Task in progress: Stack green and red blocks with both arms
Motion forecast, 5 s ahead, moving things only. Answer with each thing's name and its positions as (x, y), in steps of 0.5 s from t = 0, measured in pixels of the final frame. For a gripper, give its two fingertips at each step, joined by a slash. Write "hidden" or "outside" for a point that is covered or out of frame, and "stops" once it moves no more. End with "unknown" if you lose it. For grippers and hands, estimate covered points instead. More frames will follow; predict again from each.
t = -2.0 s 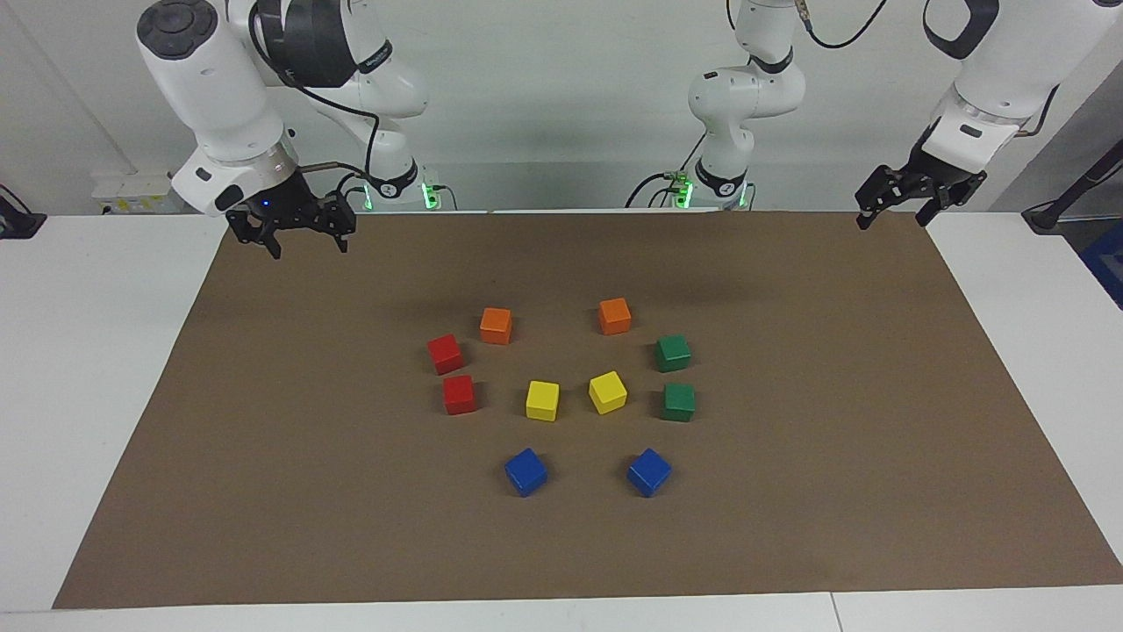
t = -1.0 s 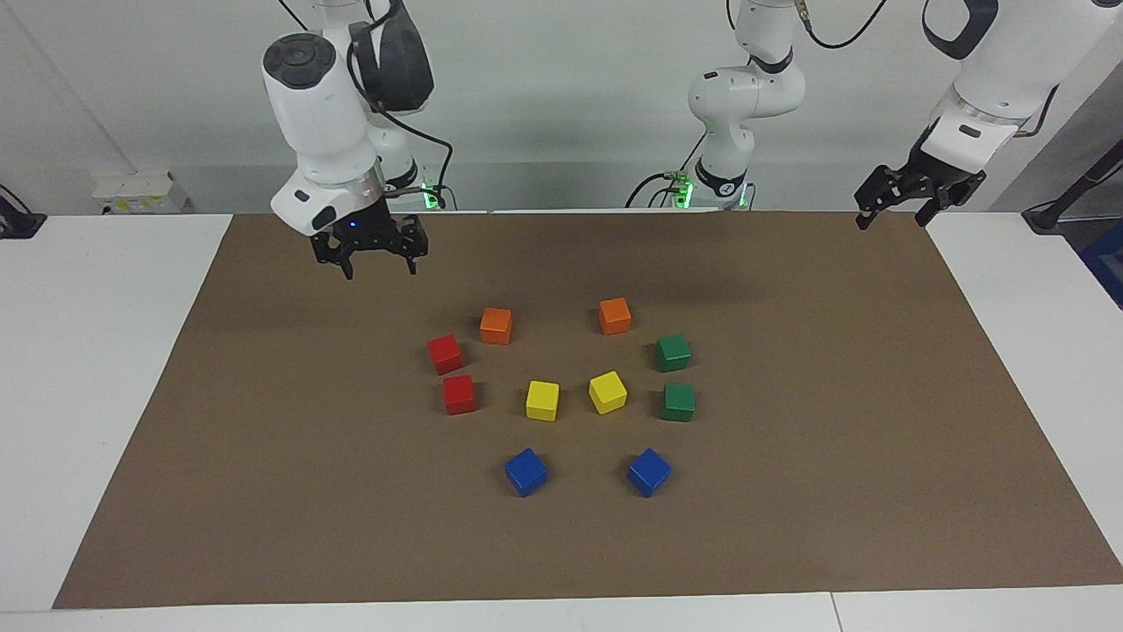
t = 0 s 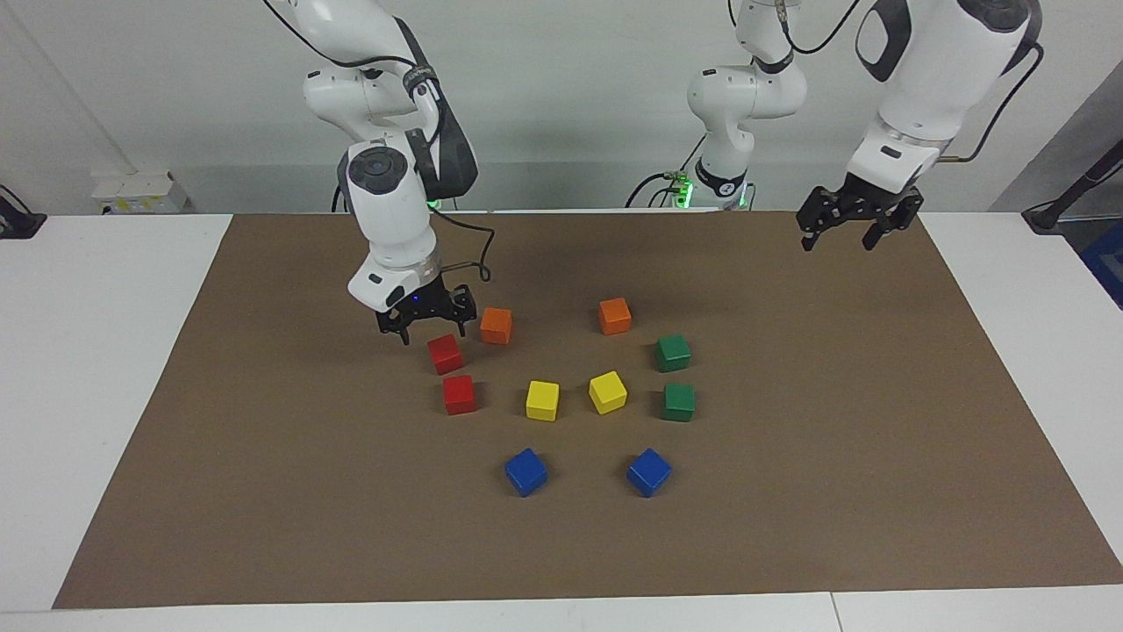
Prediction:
red block: (446, 355) (446, 355) (446, 355) (435, 357) (403, 363) (321, 386) (316, 400) stops
green block: (672, 353) (672, 353) (672, 353) (672, 353) (672, 353) (672, 353) (670, 355) (718, 351) (793, 335) (866, 323) (851, 334)
robot's left gripper: (814, 245)/(870, 243) (714, 276)/(768, 277) (665, 314)/(714, 313) (643, 331)/(689, 327) (643, 341)/(687, 335) (641, 352)/(682, 346) (651, 355)/(676, 352) (670, 358)/(696, 354) (782, 327)/(810, 322) (854, 318)/(881, 317) (827, 329)/(853, 329)
robot's right gripper: (406, 340)/(458, 333) (415, 350)/(464, 337) (418, 354)/(465, 340) (423, 365)/(462, 353) (391, 369)/(420, 363) (305, 394)/(335, 392) (303, 404)/(332, 403) (296, 404)/(337, 401) (283, 376)/(340, 369) (407, 379)/(461, 371) (417, 389)/(469, 386)

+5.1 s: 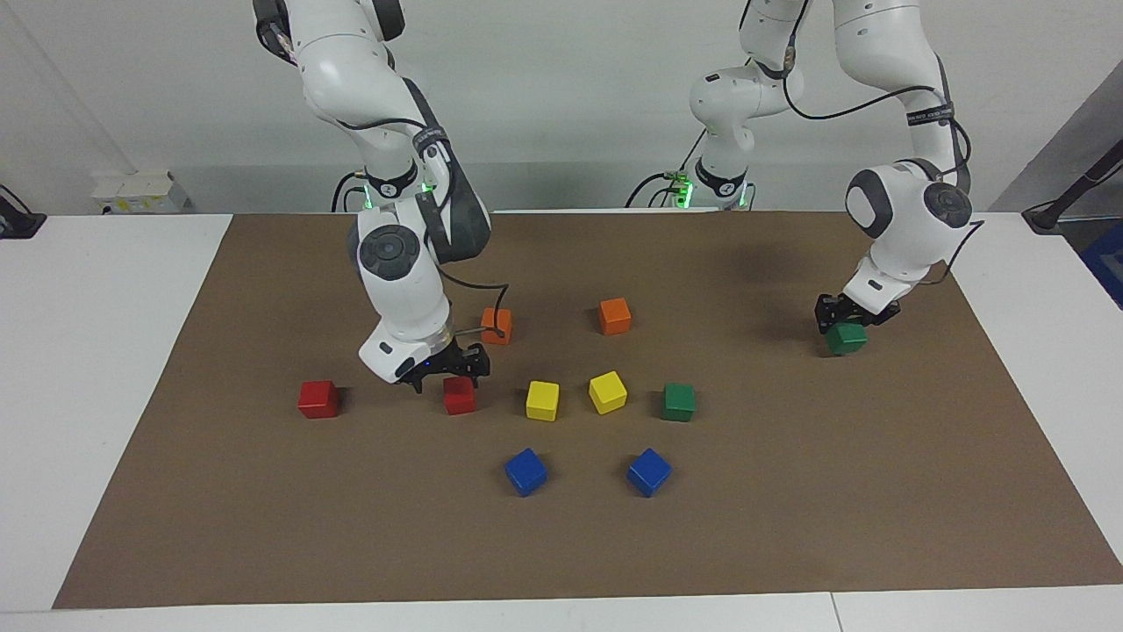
red block: (458, 395) (458, 395) (458, 395) (450, 394) (335, 373) (306, 376) (307, 390) stops
green block: (677, 402) (677, 402) (677, 402) (677, 402) (677, 402) (677, 402) (677, 402) (677, 402) (677, 402) (689, 399) (749, 380)
robot's left gripper: (825, 331)/(851, 331) (821, 337)/(847, 338) (818, 337)/(850, 340) (841, 325)/(890, 332) (801, 328)/(856, 336) (708, 363)/(762, 376) (661, 387)/(711, 399) (663, 403)/(712, 411) (658, 407)/(703, 413) (665, 407)/(693, 410) (738, 383)/(768, 382)
robot's right gripper: (420, 389)/(472, 385) (430, 395)/(480, 390) (442, 394)/(482, 390) (431, 383)/(460, 382) (326, 368)/(358, 366) (293, 380)/(325, 378) stops

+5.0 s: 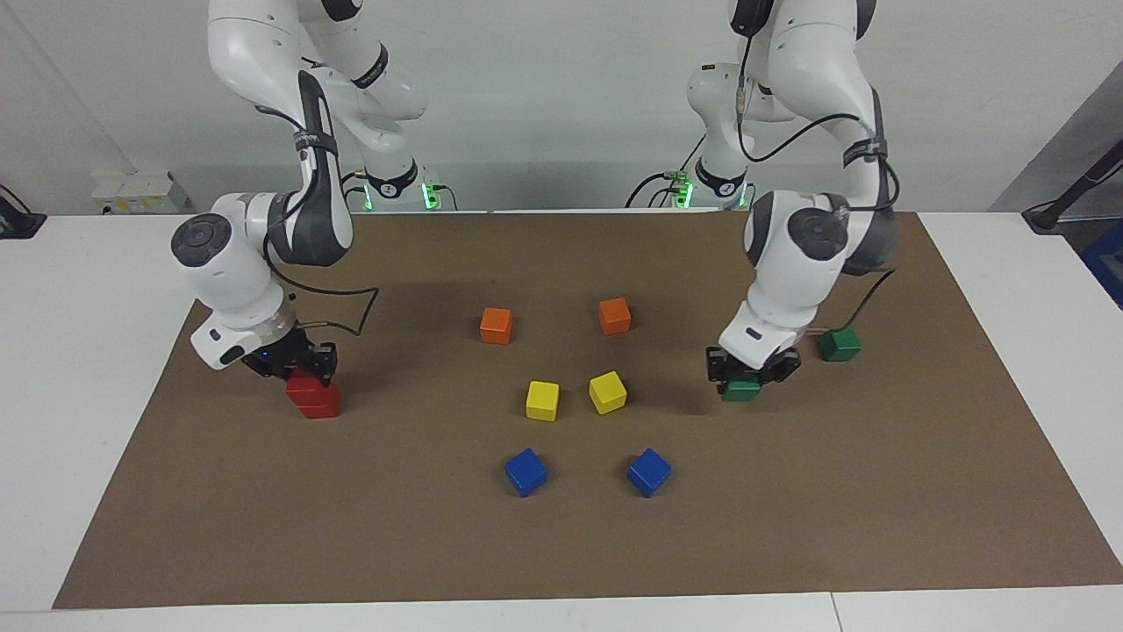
green block: (741, 384) (829, 333) (854, 321) (853, 325) stops
robot's left gripper: (726, 388)/(756, 388) (808, 337)/(838, 338) (839, 324)/(868, 326) (839, 328)/(866, 329) (840, 332)/(866, 332) (839, 335)/(865, 335) (838, 335)/(864, 335) (837, 335)/(869, 336) (837, 330)/(884, 333) (867, 307)/(919, 312) (885, 260)/(939, 255)
robot's right gripper: (296, 383)/(325, 383) (296, 384)/(325, 384) (296, 385)/(325, 384) (285, 382)/(335, 381) (281, 382)/(333, 381) (256, 330)/(315, 328) (255, 258)/(318, 255) stops

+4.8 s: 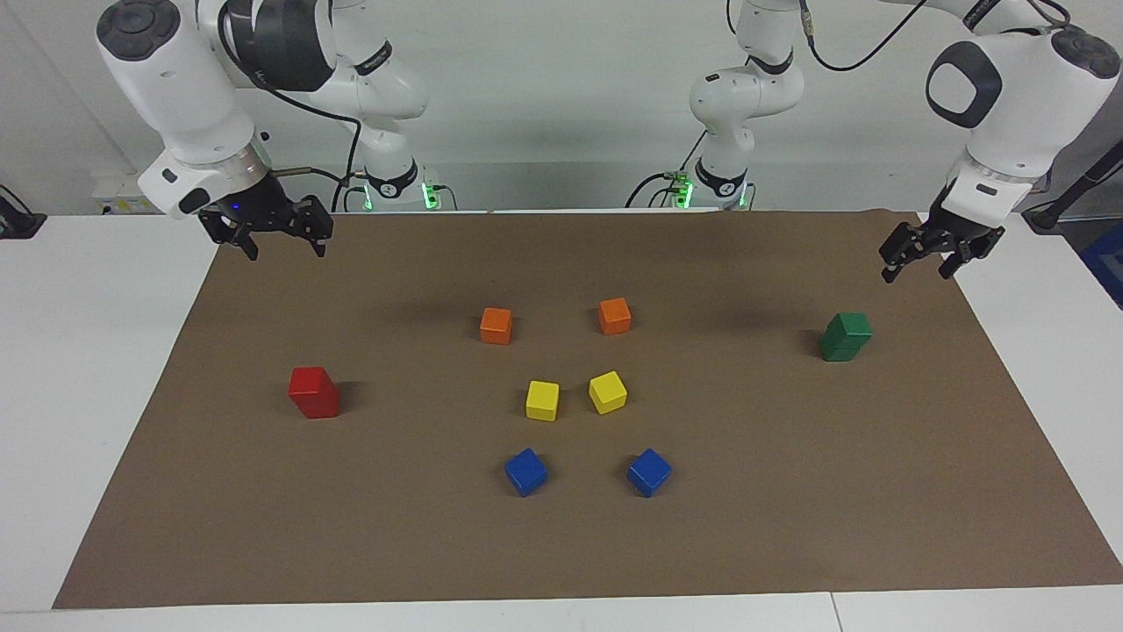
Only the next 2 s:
robot's left gripper: (891, 277)/(944, 274) (884, 238)/(938, 233) (856, 235)/(911, 232) (862, 228)/(919, 226) (868, 229)/(926, 227)

